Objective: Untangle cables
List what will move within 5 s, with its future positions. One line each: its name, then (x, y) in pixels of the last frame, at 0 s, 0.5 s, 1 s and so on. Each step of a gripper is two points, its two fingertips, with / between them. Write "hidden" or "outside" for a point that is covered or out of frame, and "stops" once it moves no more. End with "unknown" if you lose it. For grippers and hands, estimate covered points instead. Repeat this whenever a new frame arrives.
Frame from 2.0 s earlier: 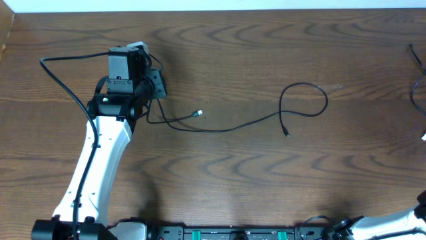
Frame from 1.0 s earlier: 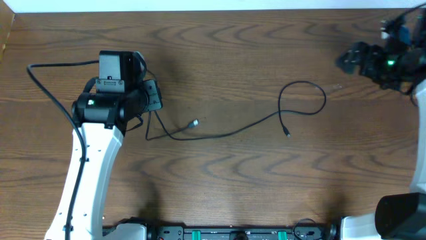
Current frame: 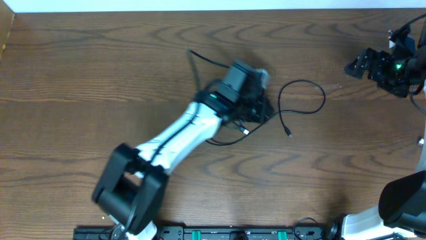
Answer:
long black USB cable: (266, 113) (261, 110) (258, 109) (257, 109) (260, 108) (267, 106) (274, 104) (278, 104) (280, 106) (281, 105) (287, 84)
robot's left gripper: (272, 107)/(281, 110) (259, 92)/(286, 99) (162, 69)/(193, 62) (124, 77)/(153, 63) stops
robot's right gripper: (347, 68)/(377, 82) (331, 69)/(361, 80) (272, 66)/(301, 77) (223, 89)/(246, 108) (220, 105)/(240, 119) (228, 122)/(240, 125) (273, 99)/(273, 99) (293, 109)/(299, 109) (282, 114)/(298, 113) (284, 114)/(285, 114) (290, 95)/(290, 95)

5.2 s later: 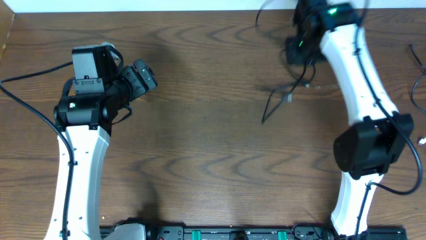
long black USB cable: (290, 70) (326, 54) (346, 52) (340, 61) (340, 62) (340, 63) (340, 63) (351, 69) (359, 71) (365, 72) (365, 71)
robot's left gripper: (125, 79)/(154, 65) (124, 77)/(153, 62) (124, 74)/(153, 60) (124, 74)/(153, 60) (124, 74)/(153, 60) (124, 75)/(153, 60) (124, 75)/(153, 60) (126, 76)/(155, 62) (126, 74)/(154, 60) (124, 66)/(154, 55) (116, 56)/(150, 50)
robot's right gripper: (300, 56)/(300, 56) outside (403, 9)/(403, 9) (360, 43)/(387, 44) (352, 39)/(379, 40) (314, 57)/(329, 57) (313, 67)/(325, 67) (341, 59)/(355, 59) (366, 62)/(380, 64) (353, 38)/(380, 43) (376, 12)/(419, 18)

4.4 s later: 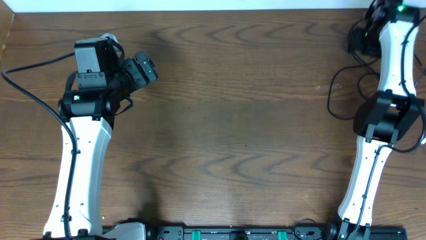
robot's left gripper: (125, 69)/(154, 56) (120, 59)/(153, 52) (110, 72)/(147, 66) (115, 75)/(150, 68) stops
robot's right gripper: (352, 48)/(373, 52) (370, 16)/(411, 22) (392, 16)/outside (380, 75)/outside (384, 88)/outside (365, 73)/(419, 71) (334, 108)/(382, 98) (310, 134)/(349, 125) (303, 140)/(340, 129) stops

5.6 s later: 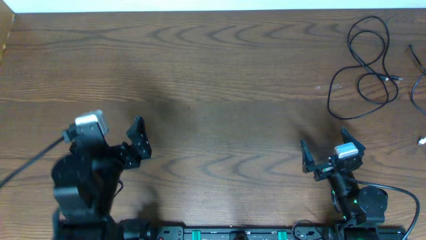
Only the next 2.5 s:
robot's left gripper: (105, 118)/(143, 114) (108, 123)/(145, 121) (120, 128)/(155, 128) (123, 132)/(157, 131) stops

